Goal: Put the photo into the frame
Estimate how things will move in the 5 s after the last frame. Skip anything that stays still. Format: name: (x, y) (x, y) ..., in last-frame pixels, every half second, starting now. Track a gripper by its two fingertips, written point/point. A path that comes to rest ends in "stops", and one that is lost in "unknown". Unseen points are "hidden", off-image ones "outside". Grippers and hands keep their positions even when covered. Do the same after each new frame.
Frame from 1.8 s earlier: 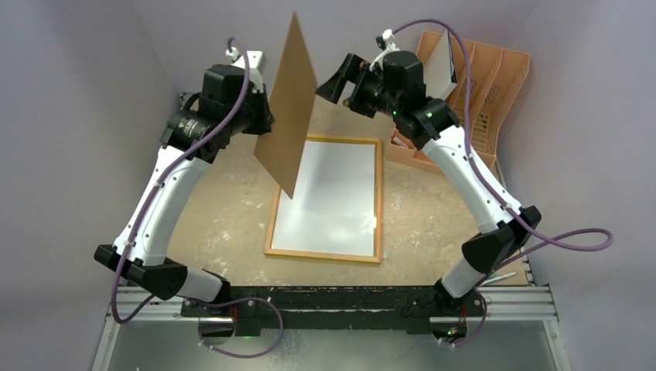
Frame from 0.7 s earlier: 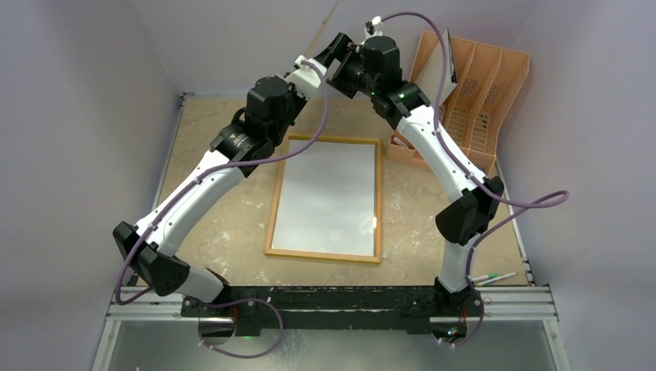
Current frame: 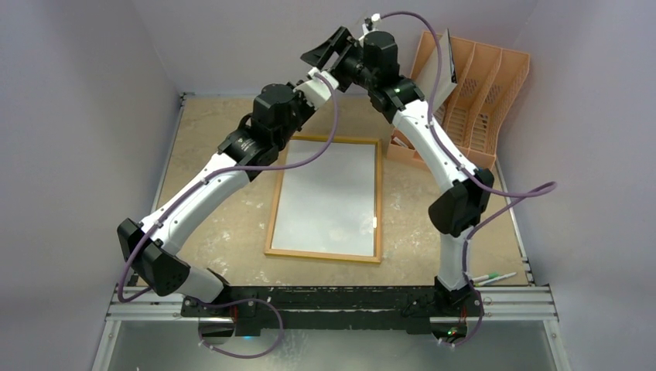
brown backing board: (322, 53) (310, 91) (307, 83) (313, 93) (319, 103) (331, 126) (336, 131) (337, 132) (338, 134) (339, 135) (336, 145)
robot's left gripper: (300, 95)/(302, 96) (304, 106)/(305, 108) (307, 105)/(329, 129) (301, 89)/(333, 107) (253, 90)/(288, 90) (293, 112)/(309, 113) (373, 141)/(381, 147) (392, 159)/(399, 164) (382, 174)/(387, 179) (372, 194)/(375, 200) (322, 141)/(333, 147)
robot's right gripper: (303, 57)/(319, 73) (314, 83)/(316, 84) (323, 77)/(323, 77) (334, 85)/(334, 85) (352, 98)/(352, 98) (361, 119)/(361, 119) (364, 121)/(364, 121) (364, 122)/(364, 122) (364, 125)/(364, 125) (365, 127)/(365, 127) (360, 132)/(360, 132)

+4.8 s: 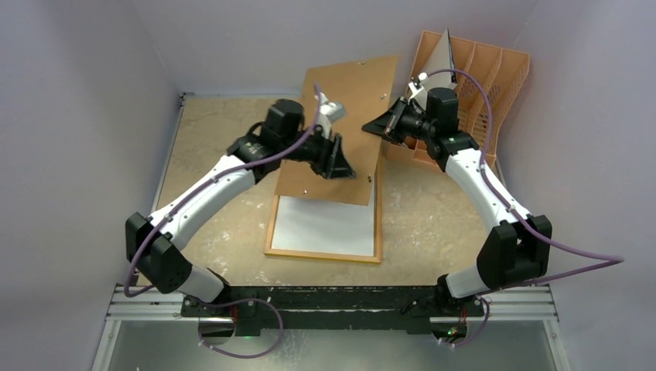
brown backing board: (336, 134) (334, 162) (333, 182) (332, 182) (329, 182) (327, 184) (327, 186) (327, 189) (326, 189) (327, 193) (327, 196)
robot's left gripper: (349, 168)/(356, 174) (289, 131)/(307, 131) (265, 164)/(283, 159) (264, 181)/(277, 176) (265, 193)/(275, 190) (271, 191)/(276, 189) stops
robot's right gripper: (364, 127)/(364, 127) (359, 145)/(359, 145) (361, 175)/(361, 175) (359, 171)/(359, 171) (356, 171)/(356, 171) (354, 172)/(354, 172) (355, 178)/(355, 178) (355, 183)/(355, 183) (355, 183)/(355, 183) (355, 187)/(361, 192) (356, 187)/(371, 195)

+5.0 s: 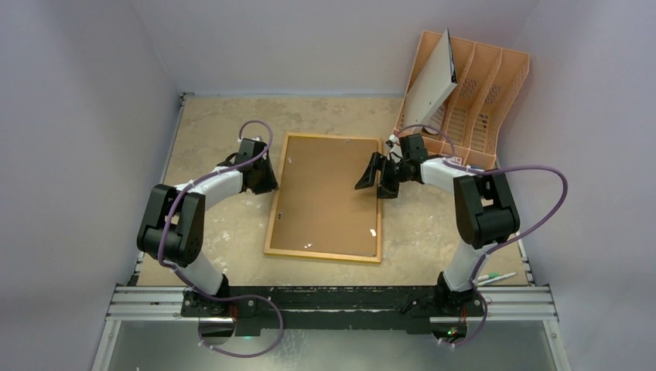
robot's left gripper: (271, 189)/(277, 187) (268, 191)/(278, 187) (274, 191)/(283, 189) (274, 195)/(282, 193) (264, 209)/(278, 205) (260, 215)/(269, 211) (262, 236)/(268, 232) stops
robot's right gripper: (356, 187)/(371, 195) (366, 181)/(384, 187) (370, 187)/(387, 192) (363, 191)/(378, 195) (359, 191)/(380, 195) (337, 185)/(349, 189) (289, 229)/(298, 232) (277, 230)/(280, 231) (273, 234)/(277, 235) (271, 234)/(274, 235) (270, 234)/(271, 235)

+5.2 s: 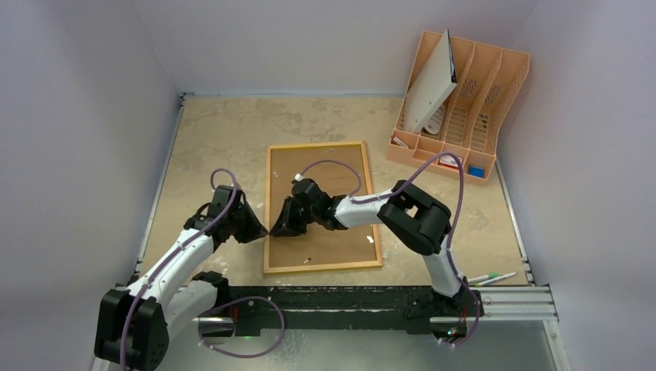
robot's left gripper: (264, 233)/(267, 232) (263, 237)/(268, 233) (265, 239)/(267, 238) (267, 238)/(268, 237) (263, 222)/(271, 217) (259, 216)/(276, 207) stops
robot's right gripper: (271, 233)/(274, 234) (274, 233)/(276, 234) (271, 232)/(272, 233) (271, 231)/(273, 232) (305, 184)/(311, 187) (355, 165)/(379, 171) (351, 166)/(371, 171) (352, 168)/(368, 170) (355, 176)/(370, 178) (353, 171)/(368, 173) (359, 171)/(365, 172)

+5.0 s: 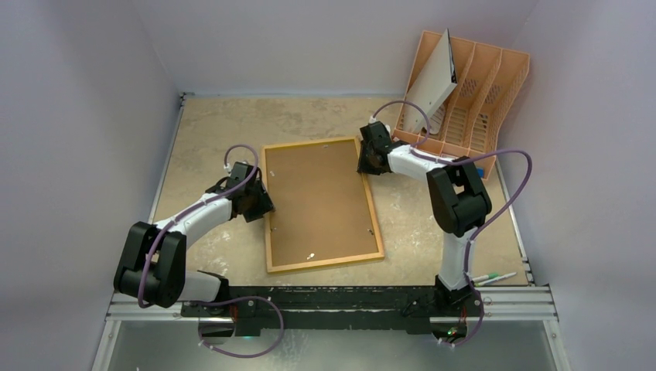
robot's left gripper: (262, 215)/(273, 209) (262, 215)/(272, 209) (260, 212)/(276, 204) (258, 218)/(275, 209) (257, 228)/(274, 219) (257, 228)/(273, 219) (256, 229)/(272, 220) (256, 228)/(269, 221) (257, 230)/(266, 225) stops
robot's right gripper: (360, 171)/(365, 172) (358, 171)/(367, 172) (360, 178)/(381, 182) (365, 224)/(386, 226) (364, 235)/(378, 236) (371, 233)/(377, 233) (369, 229)/(379, 231) (348, 207)/(357, 207) (295, 249)/(300, 247) (300, 255)/(305, 252) (300, 258)/(305, 256)

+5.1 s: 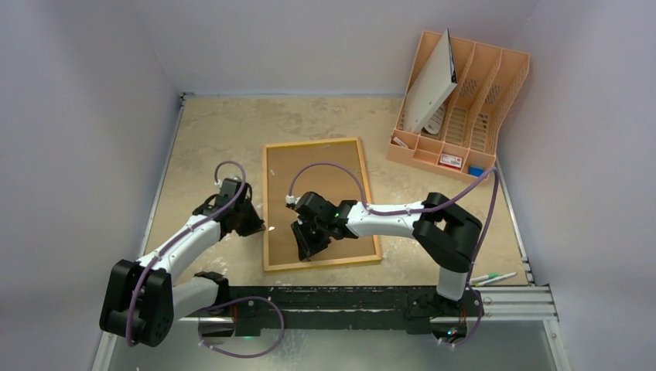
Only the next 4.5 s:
robot's left gripper: (262, 228)/(264, 227) (263, 227)/(265, 226) (258, 233)/(269, 227) (264, 239)/(271, 235) (266, 239)/(272, 235) (266, 239)/(272, 235) (269, 241)/(276, 236) (264, 222)/(278, 212) (266, 213)/(273, 208) (268, 212)/(274, 209)
robot's right gripper: (301, 259)/(305, 257) (300, 262)/(304, 260) (300, 260)/(307, 257) (303, 265)/(310, 262) (298, 268)/(304, 265) (298, 268)/(304, 265) (305, 247)/(316, 244) (294, 184)/(304, 184) (279, 175)/(285, 176) (275, 171)/(280, 173)

